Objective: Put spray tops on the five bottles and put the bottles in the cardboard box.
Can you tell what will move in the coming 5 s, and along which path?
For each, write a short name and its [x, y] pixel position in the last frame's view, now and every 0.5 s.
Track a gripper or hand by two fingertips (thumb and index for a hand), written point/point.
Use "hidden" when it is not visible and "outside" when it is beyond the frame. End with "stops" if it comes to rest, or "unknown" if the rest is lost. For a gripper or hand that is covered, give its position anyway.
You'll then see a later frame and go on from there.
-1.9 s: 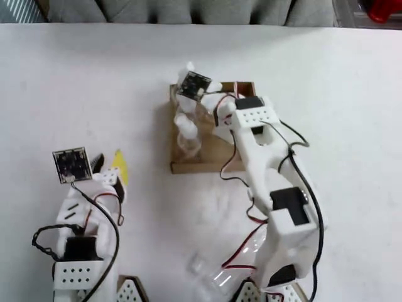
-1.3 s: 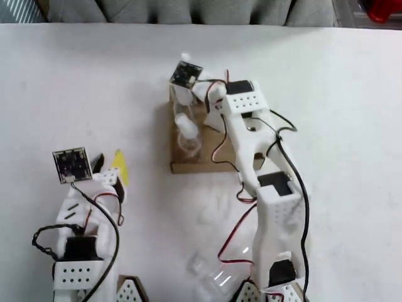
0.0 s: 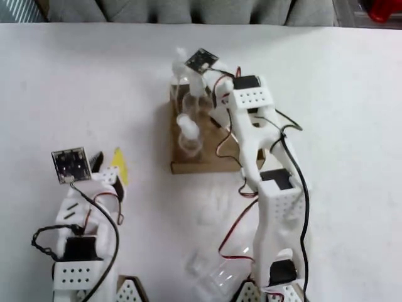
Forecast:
clear spray bottle: [182, 82] [184, 82] [185, 80] [185, 82] [200, 89] [217, 91] stops
clear spray bottle: [195, 106] [199, 105] [203, 105] [209, 106] [215, 116] stops
clear spray bottle: hidden hidden hidden hidden [309, 101] [336, 128] [337, 135] [336, 136] [335, 135] [328, 138] [321, 137]
right gripper: [214, 116]/[227, 105] [219, 108]/[232, 98] [228, 104]/[242, 94] [242, 98]/[257, 90] [303, 96]/[320, 96] [336, 114]/[353, 118] [336, 138]/[352, 144] [334, 150]/[351, 156] [335, 141]/[352, 147] [328, 120]/[347, 125] [303, 107]/[323, 110]

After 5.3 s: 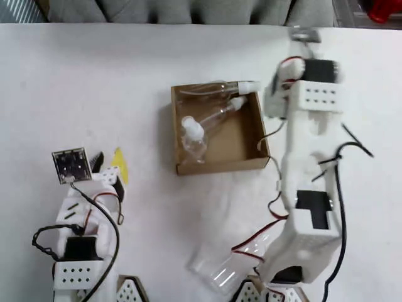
clear spray bottle: [217, 91] [217, 91] [217, 91] [217, 91] [217, 91] [217, 91] [217, 91] [215, 92] [213, 92] [206, 90] [204, 87]
right gripper: [277, 103]/[298, 103] [261, 97]/[282, 99] [246, 92]/[266, 95] [240, 84]/[257, 94] [247, 73]/[256, 95] [247, 77]/[254, 95] [245, 79]/[251, 93] [242, 77]/[248, 90] [237, 75]/[243, 86] [225, 68]/[232, 77] [215, 62]/[226, 65]
human hand: outside outside outside outside [279, 293]/[332, 296] [289, 298]/[319, 297] [287, 300]/[306, 296] [265, 295]/[294, 293] [252, 291]/[287, 288] outside outside

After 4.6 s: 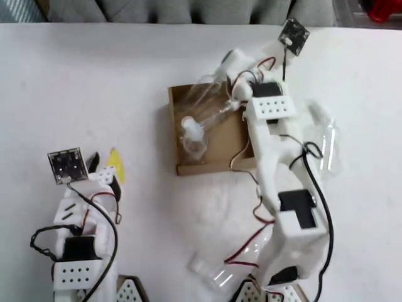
clear spray bottle: [205, 90] [203, 86] [193, 92] [188, 95] [186, 94] [186, 91] stops
right gripper: [222, 66]/[230, 75] [214, 61]/[225, 62] [202, 66]/[213, 65] [185, 71]/[196, 68] [179, 72]/[194, 68] [180, 72]/[202, 67] [194, 75]/[216, 73] [217, 80]/[235, 86] [240, 85]/[254, 98] [234, 89]/[250, 100] [231, 94]/[246, 104]

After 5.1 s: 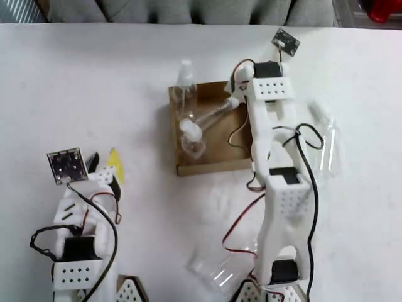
clear spray bottle: [214, 116] [214, 116] [215, 116] [216, 117] [216, 118] [215, 118] [216, 115] [216, 111] [210, 108] [206, 108] [203, 112]
clear spray bottle: [193, 140] [193, 141] [194, 142] [199, 138] [203, 140] [206, 141] [205, 140] [204, 139] [201, 143] stops
right gripper: [231, 95]/[245, 105] [228, 100]/[241, 111] [227, 100]/[238, 111] [228, 101]/[236, 111] [229, 101]/[237, 111] [229, 100]/[237, 109] [230, 92]/[238, 101] [230, 85]/[239, 93] [220, 80]/[230, 87] [214, 80]/[224, 86] [209, 88]/[220, 91]

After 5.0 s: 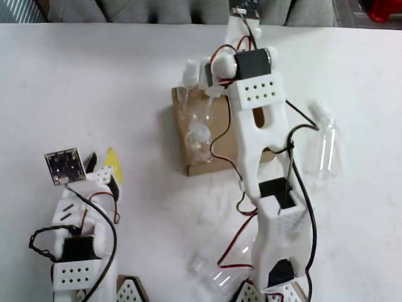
clear spray bottle: [203, 112] [197, 112] stops
right gripper: [209, 88]/[220, 91] [196, 94]/[209, 93] [190, 94]/[205, 93] [187, 93]/[206, 90] [183, 92]/[206, 88] [184, 97]/[208, 90] [185, 102]/[208, 93] [190, 99]/[211, 92] [198, 96]/[220, 88] [227, 105]/[249, 99] [271, 123]/[291, 119]

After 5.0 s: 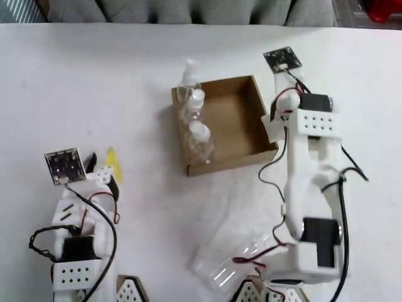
cardboard box: [224, 126] [224, 126] [214, 126] [198, 126] [179, 127] [173, 128] stops
clear spray bottle: [189, 89] [189, 89] [181, 87] [169, 84] [151, 84] [146, 84] stops
clear spray bottle: [194, 111] [194, 111] [184, 110] [168, 108] [148, 108] [144, 108] stops
clear spray bottle: [200, 142] [200, 142] [187, 140] [167, 137] [144, 137] [138, 137] stops
right gripper: [274, 124]/[293, 120] [266, 130]/[281, 126] [255, 131]/[267, 127] [239, 132]/[251, 127] [220, 134]/[231, 128] [214, 133]/[226, 127] [227, 129]/[238, 124] [278, 126]/[290, 125] [326, 122]/[339, 125] [327, 124]/[343, 129] [316, 129]/[335, 135]

